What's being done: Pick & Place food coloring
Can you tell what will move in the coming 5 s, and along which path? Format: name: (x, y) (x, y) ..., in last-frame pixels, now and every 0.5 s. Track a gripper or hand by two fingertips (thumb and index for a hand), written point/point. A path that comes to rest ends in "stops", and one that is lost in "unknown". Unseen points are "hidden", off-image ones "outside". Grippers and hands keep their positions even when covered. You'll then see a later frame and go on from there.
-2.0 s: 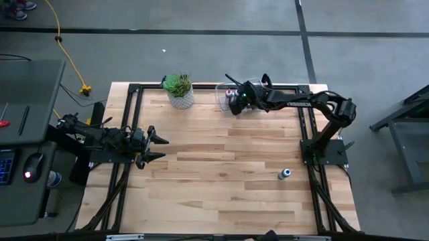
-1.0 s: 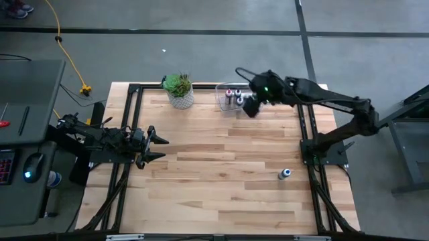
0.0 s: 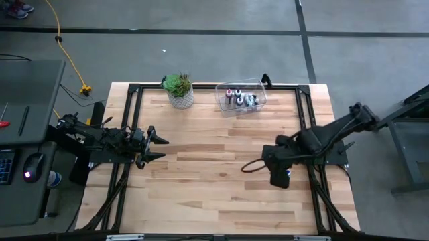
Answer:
blue food coloring bottle: (284, 174) hidden hidden hidden hidden hidden hidden (265, 170) hidden hidden hidden
robot's right gripper: (270, 171)/(272, 160) (280, 169)/(288, 161) (283, 172)/(291, 166) (283, 173)/(291, 166) (283, 173)/(292, 167) (282, 175)/(290, 171) (284, 175)/(288, 172) (278, 174)/(282, 171) (259, 156)/(262, 152) (240, 114)/(243, 110) (225, 79)/(228, 73)

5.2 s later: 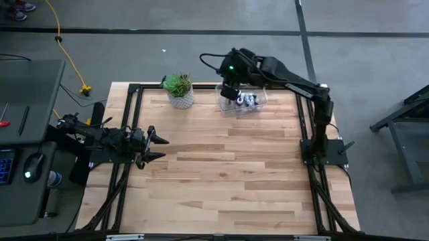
hand on the right: outside outside (221, 240)/(233, 238) (214, 236)/(226, 233) (211, 229)/(221, 226) (211, 225)/(221, 223) (215, 228)/(225, 226) (225, 240)/(235, 238) outside outside outside
robot's right gripper: (227, 76)/(229, 71) (229, 83)/(231, 78) (231, 92)/(232, 87) (231, 99)/(232, 94) (231, 102)/(233, 98) (231, 104)/(233, 99) (232, 102)/(234, 96) (234, 95)/(236, 89) (232, 113)/(232, 112) (219, 136)/(219, 136) (245, 139)/(245, 139)

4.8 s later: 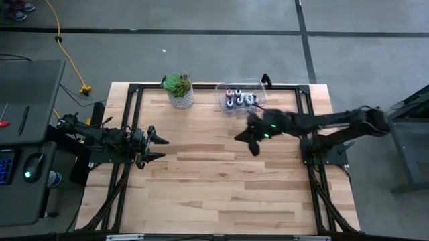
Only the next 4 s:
robot's right gripper: (232, 138)/(232, 138) (261, 139)/(261, 139) (278, 137)/(278, 137) (279, 134)/(279, 134) (275, 139)/(275, 139) (268, 143)/(268, 143) stops

